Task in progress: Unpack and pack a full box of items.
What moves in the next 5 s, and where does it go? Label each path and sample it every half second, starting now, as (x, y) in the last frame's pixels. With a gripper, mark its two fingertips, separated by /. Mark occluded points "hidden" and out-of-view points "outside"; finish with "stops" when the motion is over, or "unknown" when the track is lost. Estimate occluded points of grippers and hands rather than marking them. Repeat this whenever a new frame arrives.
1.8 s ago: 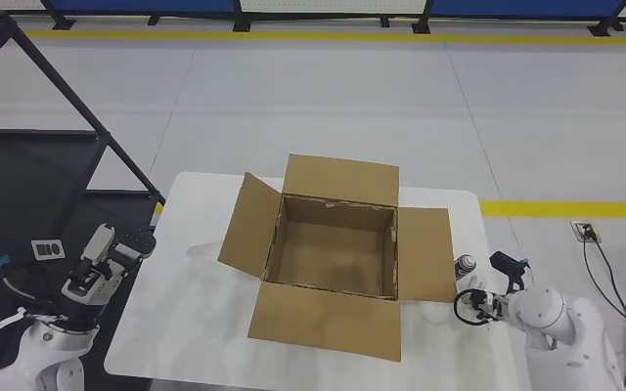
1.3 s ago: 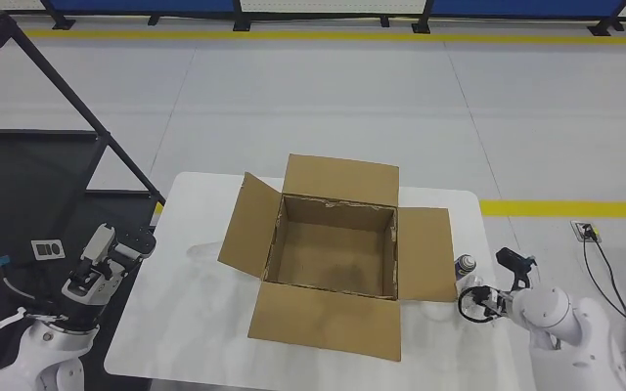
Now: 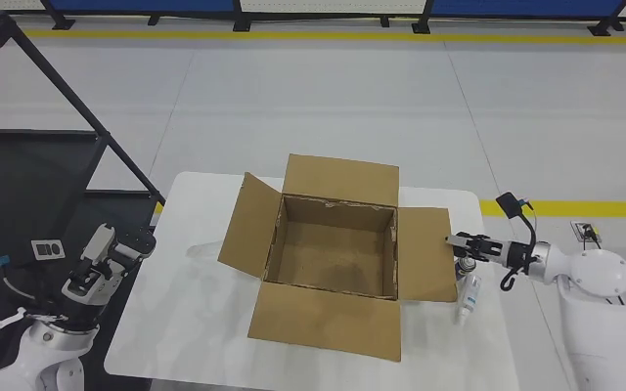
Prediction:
cardboard box: (335, 255) (328, 256) (320, 257) stops
white bottle: (468, 298) (468, 298) (468, 298) (468, 298) (468, 298) (468, 298) (468, 298) (469, 297) (471, 292) (489, 243) (416, 216)
clear tape strip: (224, 249) (218, 251) (211, 255) stops
robot's right gripper: (445, 237)/(453, 242) (435, 236)/(437, 237) (423, 233)/(423, 234) (444, 245)/(473, 252) (453, 293)/(505, 313) (447, 291)/(499, 310) (450, 295)/(486, 308) (453, 298)/(478, 308) (463, 295)/(476, 300) (492, 256)/(506, 263) (407, 210)/(421, 210)

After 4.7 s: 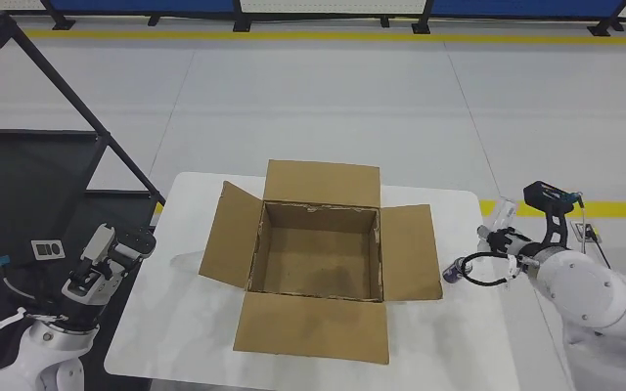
white bottle: (497, 224) (362, 210) (310, 246) (307, 261) stops
dark spray can: (457, 270) (457, 270) (457, 270) (457, 270) (457, 270) (457, 270) hidden hidden (457, 270) (420, 258) (384, 246)
robot's left gripper: (146, 231)/(105, 229) (146, 231)/(105, 229) (132, 231)/(89, 227) stops
robot's right gripper: (482, 229)/(496, 235) (355, 217)/(368, 213) (306, 254)/(317, 248) (302, 270)/(317, 263) (284, 257)/(327, 237) (276, 240)/(320, 215) (365, 229)/(428, 220) (449, 254)/(510, 273) (435, 258)/(491, 278) (450, 260)/(472, 269) (469, 205)/(488, 211)

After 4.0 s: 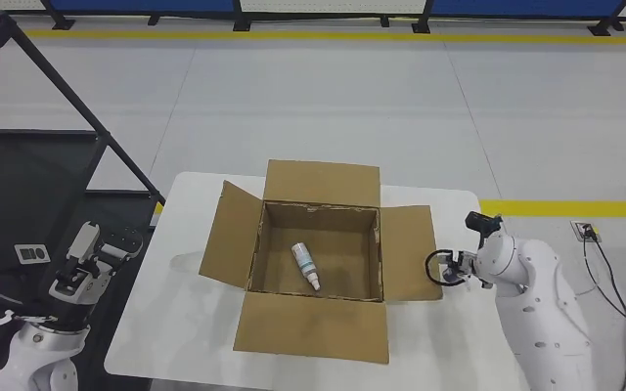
dark spray can: (457, 270) (420, 258) (384, 246) (347, 234) hidden hidden (328, 252) stops
robot's left gripper: (132, 231)/(89, 226) (132, 231)/(89, 226) (132, 231)/(89, 227) (132, 231)/(89, 227) (132, 231)/(89, 227) (132, 231)/(89, 227) (147, 240)/(123, 229) (202, 259)/(210, 250) (228, 261)/(243, 260) (259, 271)/(281, 271) (269, 273)/(294, 272)
robot's right gripper: (435, 258)/(491, 278) (450, 260)/(472, 269) (469, 205)/(488, 211) (340, 229)/(355, 221) (323, 252)/(336, 245) (313, 256)/(337, 241) (293, 238)/(335, 216) (331, 232)/(382, 213) (420, 233)/(458, 240) (410, 248)/(432, 245) (381, 250)/(391, 231)

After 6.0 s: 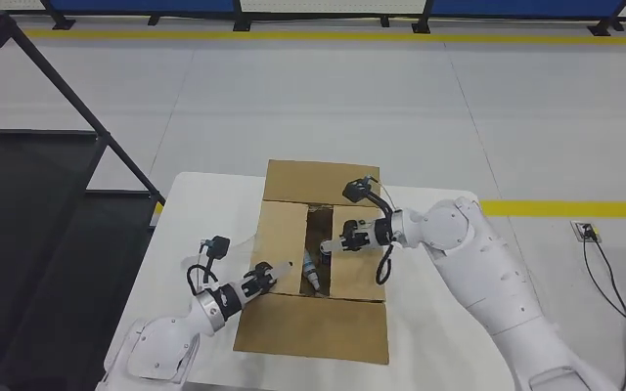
cardboard box: (317, 261) (317, 261) (317, 261) (317, 261) (318, 247) (318, 246) (318, 254) stops
robot's left gripper: (268, 271)/(291, 264) (240, 263)/(246, 256) (212, 336)/(219, 324) (237, 343)/(241, 333) (241, 326)/(235, 313) (242, 295)/(230, 274) (246, 273)/(243, 251) (255, 266)/(262, 247) (267, 254)/(278, 235) (270, 247)/(282, 228) (202, 221)/(183, 196)
robot's right gripper: (321, 248)/(348, 230) (328, 232)/(352, 214) (343, 207)/(372, 198) (358, 183)/(391, 189) (354, 185)/(385, 195) (360, 178)/(374, 185) (362, 182)/(370, 183) (358, 200)/(366, 217) (344, 203)/(354, 226) (341, 223)/(352, 242) (348, 228)/(356, 246)

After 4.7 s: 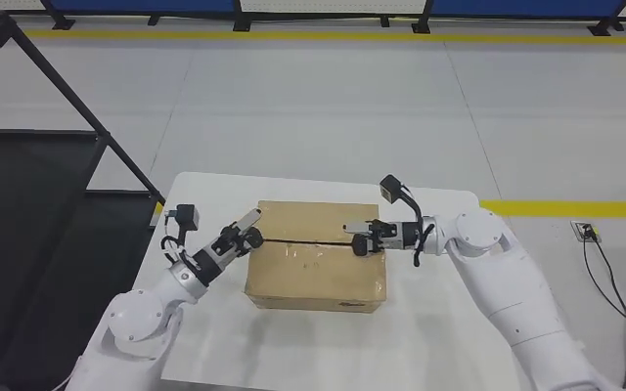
clear tape strip: (217, 257) (217, 257) (217, 257) (217, 257) (216, 253) (199, 235) (184, 216) (196, 210) (225, 205) (253, 215) (264, 216)
robot's left gripper: (256, 233)/(258, 211) (188, 224)/(163, 198) (195, 243)/(171, 213) (224, 276)/(212, 242) (233, 257)/(214, 219) (213, 227)/(181, 196) (203, 216)/(175, 189) (210, 210)/(186, 185) (240, 206)/(225, 183) (269, 211)/(265, 189) (285, 211)/(288, 191)
robot's right gripper: (345, 226)/(354, 244) (348, 231)/(356, 246) (348, 231)/(356, 246) (348, 231)/(356, 246) (348, 231)/(356, 246) (348, 231)/(356, 246) (348, 231)/(356, 246) (350, 226)/(357, 241) (354, 229)/(361, 246) (363, 231)/(367, 247) (377, 234)/(376, 248)

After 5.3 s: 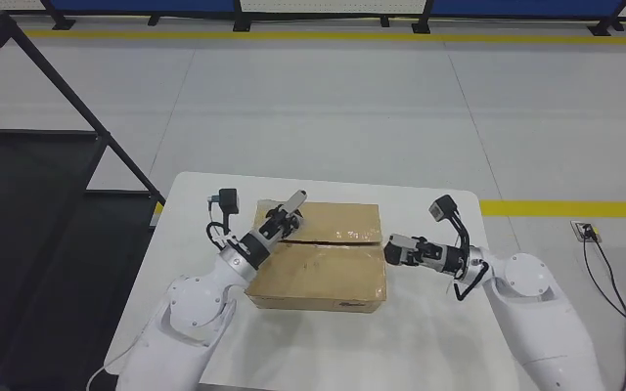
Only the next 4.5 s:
clear tape strip: (271, 217) (279, 223) (288, 231) (296, 236) (303, 242) (307, 245) stops
robot's left gripper: (295, 212)/(303, 193) (309, 215)/(324, 196) (319, 217)/(338, 199) (330, 221)/(353, 203) (343, 224)/(368, 208) (354, 225)/(381, 210) (352, 202)/(373, 188) (221, 197)/(207, 182) (211, 228)/(192, 212) (209, 230)/(188, 214)
robot's right gripper: (392, 237)/(386, 249) (414, 246)/(401, 257) (422, 248)/(407, 260) (427, 248)/(410, 260) (433, 248)/(415, 259) (434, 249)/(416, 260) (433, 249)/(415, 255) (391, 239)/(386, 247) (360, 248)/(361, 256) (334, 235)/(344, 251)

